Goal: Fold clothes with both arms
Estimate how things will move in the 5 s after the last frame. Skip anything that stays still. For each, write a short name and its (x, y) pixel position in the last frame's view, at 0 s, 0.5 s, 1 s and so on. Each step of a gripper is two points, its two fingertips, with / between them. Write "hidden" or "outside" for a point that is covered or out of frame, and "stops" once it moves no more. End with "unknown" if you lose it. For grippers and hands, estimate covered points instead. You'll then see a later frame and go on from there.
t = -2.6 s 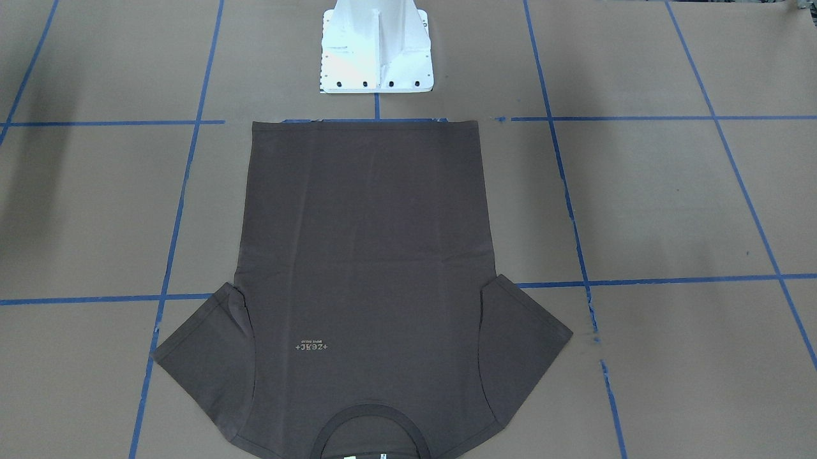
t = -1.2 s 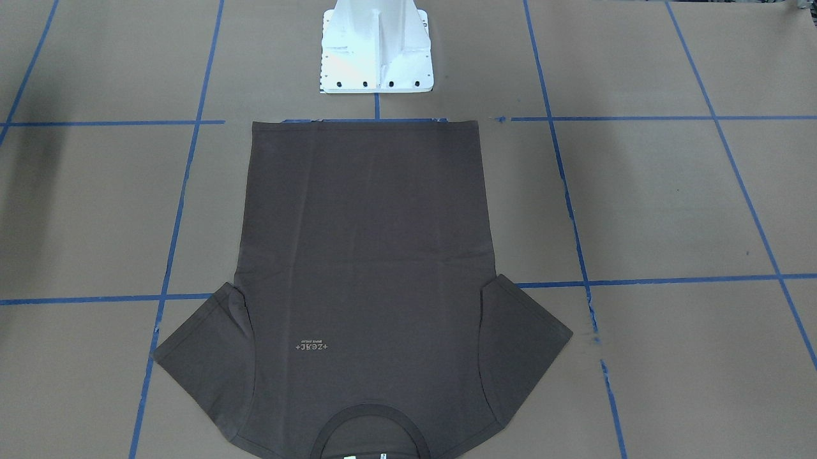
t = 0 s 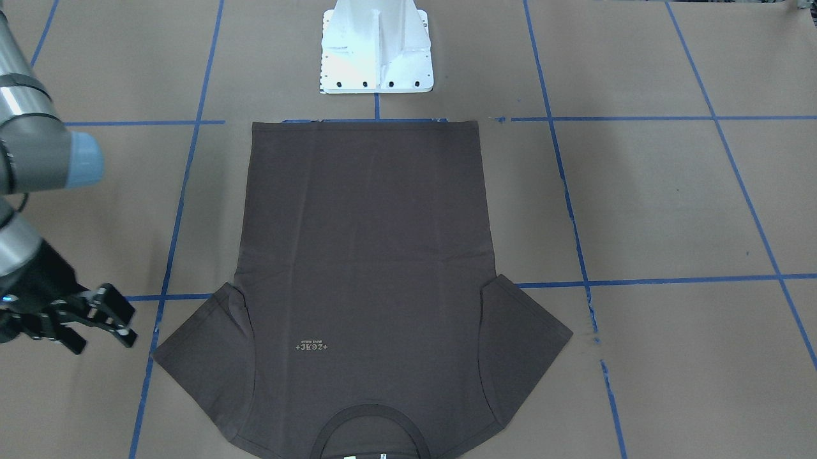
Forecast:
robot's right gripper: (133, 344)/(85, 351) (179, 355)/(145, 358) (179, 359)/(149, 360) (176, 360)/(147, 361) (175, 361)/(150, 361) (163, 362)/(163, 362) (161, 363)/(147, 364) (169, 359)/(144, 361) (167, 359)/(152, 360) (168, 363)/(167, 363) (218, 359)/(218, 359)

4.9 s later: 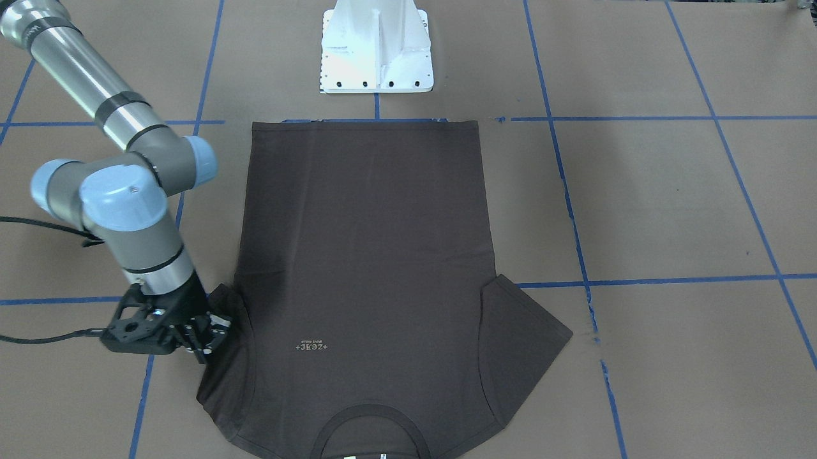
robot's left gripper: outside outside outside outside/(776, 192) (696, 260)/(647, 243) (597, 305)/(568, 302) (577, 330)/(553, 331) (580, 337)/(560, 339) (579, 336)/(558, 338) (573, 336)/(558, 337) (563, 337)/(562, 337)
robot's right gripper: (208, 361)/(207, 360) (277, 355)/(276, 355) (300, 355)/(275, 351) (221, 348)/(160, 352) (21, 315)/outside outside outside outside stops

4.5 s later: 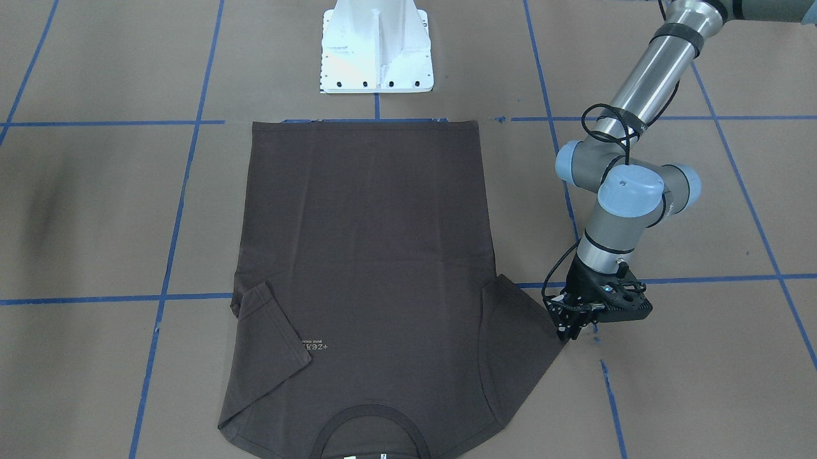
robot's left gripper: (572, 336)/(559, 337) (563, 337)/(561, 337) (573, 337)/(557, 337) (575, 337)/(557, 337) (576, 336)/(558, 336) (573, 336)/(560, 336) (561, 336)/(560, 336) (528, 333)/(526, 333) (475, 331)/(474, 331) (467, 324)/(448, 326) (491, 271)/(441, 263)
robot's right gripper: outside outside outside outside outside outside outside outside outside outside (71, 253)/(13, 261)

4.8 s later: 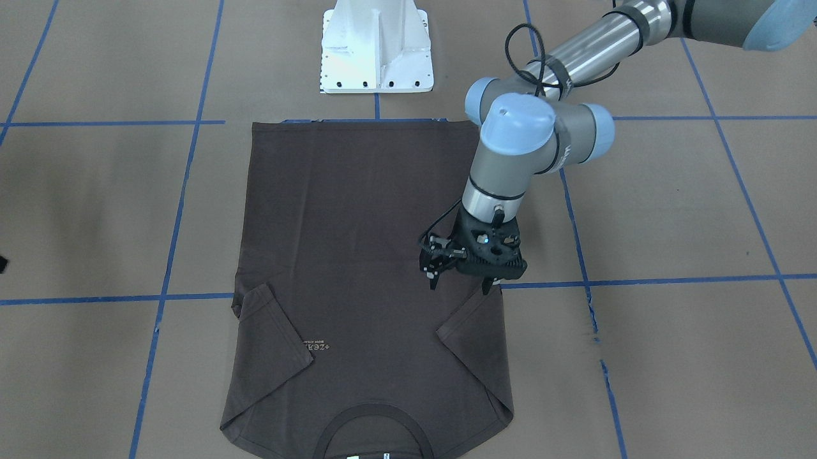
robot's left gripper: (480, 294)/(437, 290) (489, 225)/(442, 211) (483, 154)/(442, 143) (477, 131)/(447, 129) (484, 130)/(461, 130) (483, 128)/(462, 127) (481, 127)/(462, 126) (478, 124)/(459, 124) (470, 124)/(466, 124) (465, 122)/(465, 122) (463, 118)/(462, 118)
robot's right gripper: (0, 270)/outside (168, 198)/(118, 201) (250, 129)/(211, 129) (252, 113)/(216, 115) (252, 112)/(217, 114) (253, 112)/(217, 113) (253, 111)/(217, 113) (252, 112)/(217, 113) (253, 111)/(217, 113) (253, 112)/(218, 113) (265, 117)/(236, 114)

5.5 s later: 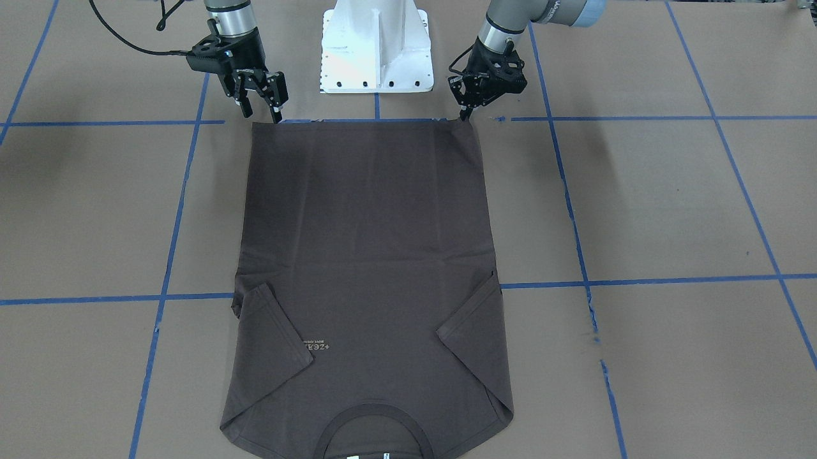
dark brown T-shirt: (366, 296) (366, 296) (366, 295) (366, 294) (365, 292) (365, 261) (365, 227) (365, 216) (366, 239) (367, 255) (368, 261)
robot's left gripper: (463, 120)/(462, 120) (463, 121)/(463, 121) (464, 122)/(463, 122) (464, 122)/(463, 122) (463, 116)/(463, 115) (476, 33)/(475, 33) (465, 29)/(465, 29) (472, 143)/(471, 142) (488, 221)/(487, 221) (490, 272)/(490, 272) (496, 295)/(495, 295)
robot's right gripper: (278, 123)/(251, 118) (272, 132)/(247, 127) (270, 134)/(247, 130) (262, 134)/(257, 133) (261, 121)/(260, 121) (250, 40)/(249, 40) (232, 35)/(231, 34) (243, 111)/(242, 111) (244, 178)/(243, 177) (250, 249)/(248, 249) (231, 289)/(230, 288)

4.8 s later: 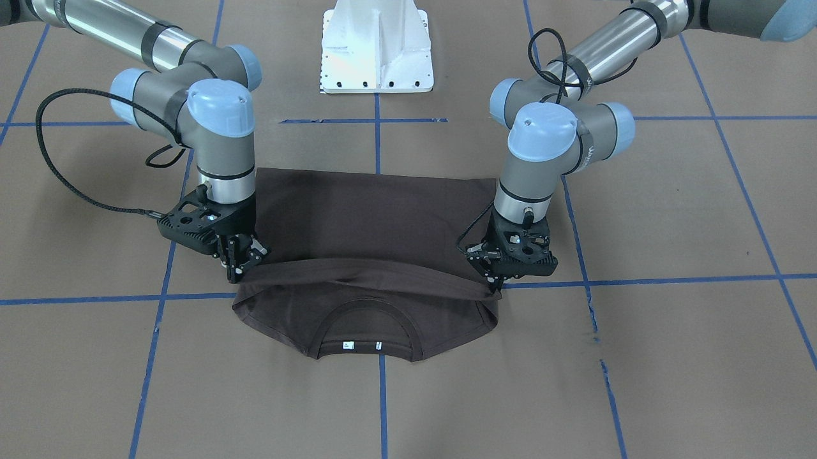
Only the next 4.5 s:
dark brown T-shirt: (368, 260) (369, 263) (370, 266) (370, 266) (370, 266) (370, 266) (370, 266) (383, 272) (415, 287) (446, 301)
robot's left gripper: (495, 290)/(495, 290) (496, 300)/(496, 300) (502, 303)/(490, 301) (536, 273)/(490, 260) (529, 217)/(497, 210) (499, 198)/(483, 196) (495, 197)/(482, 195) (491, 196)/(490, 196) (543, 235)/(542, 235) (595, 330)/(594, 330)
robot's right gripper: (237, 280)/(236, 279) (228, 292)/(227, 291) (233, 296)/(221, 291) (258, 291)/(214, 281) stops

